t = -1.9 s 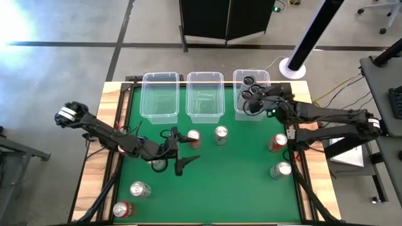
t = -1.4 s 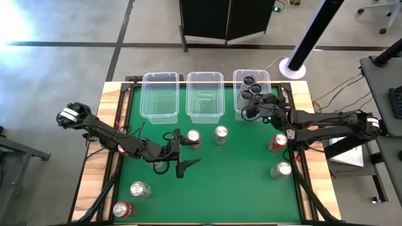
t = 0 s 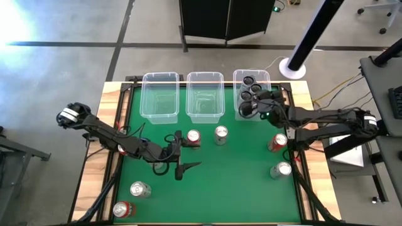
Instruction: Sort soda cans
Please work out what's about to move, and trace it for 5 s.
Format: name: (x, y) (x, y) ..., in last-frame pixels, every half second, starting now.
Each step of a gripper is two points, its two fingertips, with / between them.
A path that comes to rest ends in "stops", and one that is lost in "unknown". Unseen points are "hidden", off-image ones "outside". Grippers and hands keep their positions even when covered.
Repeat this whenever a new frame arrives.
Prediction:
silver soda can: (221, 135) (221, 135) (221, 135) (218, 129) (213, 123) (209, 116) (205, 100) (201, 86) (201, 87) (199, 89) (199, 91)
left gripper: (200, 146)/(202, 163) (196, 145)/(197, 162) (195, 145)/(196, 161) (192, 143)/(193, 158) (188, 140)/(190, 155) (184, 137)/(187, 152) (182, 134)/(185, 149) (180, 132)/(184, 147) (177, 130)/(181, 145) stops
right gripper: (250, 97)/(251, 112) (233, 118)/(230, 132) (222, 127)/(219, 141) (218, 123)/(216, 136) (214, 116)/(213, 129) (211, 110)/(210, 123) (207, 95)/(205, 107) (203, 82)/(200, 93) (203, 83)/(199, 94) (201, 84)/(198, 96) (201, 85)/(197, 97)

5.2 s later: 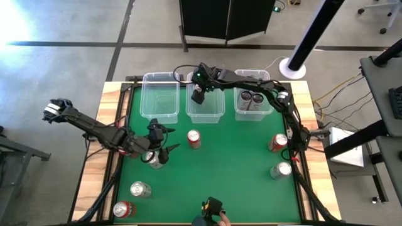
silver soda can: (281, 170) (281, 170) (281, 170) (281, 170) (281, 170) (281, 170) (275, 169) (253, 165) hidden hidden hidden
right gripper: (200, 85)/(197, 97) (201, 83)/(197, 99) (229, 114)/(230, 130) (257, 144)/(264, 161) (274, 163)/(284, 179) (274, 164)/(283, 178) (270, 165)/(277, 175) (243, 150)/(248, 161) (217, 106)/(217, 118) (215, 100)/(214, 111) (213, 94)/(211, 105)

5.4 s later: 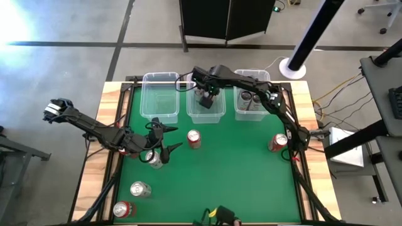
left gripper: (178, 128)/(183, 143) (178, 128)/(183, 143) (179, 129)/(183, 144) (180, 131)/(183, 146) (179, 132)/(182, 147) (179, 132)/(182, 147) (179, 132)/(182, 147) (179, 132)/(182, 147) (179, 132)/(182, 147) (177, 134)/(181, 148) (171, 135)/(175, 151)
right gripper: (212, 89)/(209, 100) (210, 89)/(207, 104) (205, 95)/(204, 109) (197, 97)/(196, 110) (196, 97)/(194, 111) (196, 98)/(194, 112) (196, 99)/(195, 112) (203, 98)/(203, 112) (204, 98)/(203, 112) (205, 89)/(202, 105) (212, 126)/(212, 142)

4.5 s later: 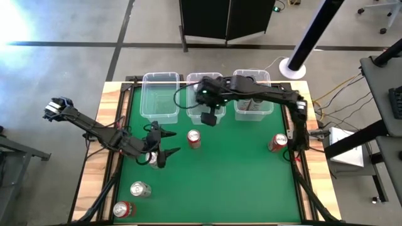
silver soda can: (155, 160) (155, 160) (155, 160) (155, 161) (155, 161) hidden hidden hidden hidden (217, 156) (217, 157)
left gripper: (177, 134)/(181, 148) (171, 135)/(175, 151) (151, 138)/(155, 155) (155, 146)/(155, 163) (159, 154)/(154, 170) (179, 156)/(175, 170) (198, 157)/(196, 170) (207, 155)/(205, 168) (213, 152)/(212, 166) (219, 150)/(218, 164) (213, 147)/(211, 163)
right gripper: (205, 89)/(202, 105) (212, 126)/(212, 142) (214, 146)/(216, 162) (218, 153)/(217, 171) (222, 160)/(219, 180) (230, 159)/(229, 178) (238, 157)/(240, 176) (238, 156)/(239, 174) (235, 155)/(235, 173) (233, 155)/(231, 172) (225, 152)/(224, 169)

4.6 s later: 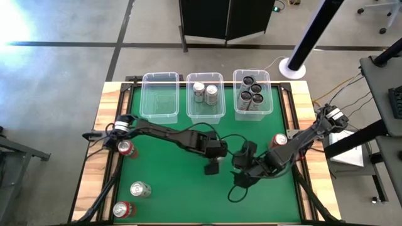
silver soda can: (217, 156) (217, 157) (217, 158) hidden hidden hidden hidden (209, 91) (208, 97) (209, 101) (210, 104)
left gripper: (220, 149)/(219, 164) (211, 147)/(209, 163) (202, 144)/(199, 163) (198, 142)/(195, 160) (194, 139)/(192, 157) (191, 137)/(191, 154) (187, 138)/(188, 155) (183, 140)/(185, 156) stops
right gripper: (232, 154)/(231, 171) (223, 151)/(223, 169) (214, 148)/(215, 166) (214, 148)/(215, 163) (213, 147)/(214, 159) (213, 145)/(214, 157) (213, 114)/(211, 126) (212, 86)/(208, 98) (210, 92)/(207, 103) (211, 96)/(207, 107) (212, 98)/(208, 110)

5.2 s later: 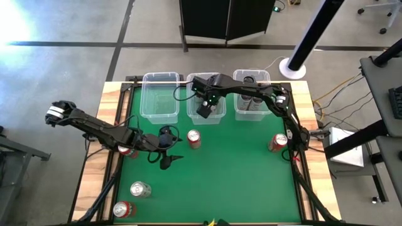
left gripper: (183, 140)/(185, 156) (183, 139)/(185, 155) (165, 156)/(164, 170) (148, 174)/(141, 190) (141, 182)/(132, 200) (143, 183)/(134, 200) (144, 182)/(135, 199) (144, 183)/(137, 198) (145, 183)/(138, 197) (146, 182)/(140, 196) (171, 172)/(166, 185)
right gripper: (212, 99)/(208, 111) (212, 94)/(207, 109) (208, 111)/(206, 127) (207, 132)/(208, 149) (207, 144)/(210, 160) (208, 147)/(211, 164) (209, 150)/(212, 167) (210, 155)/(214, 172) (211, 158)/(215, 175) (211, 158)/(215, 175) (225, 163)/(230, 180)

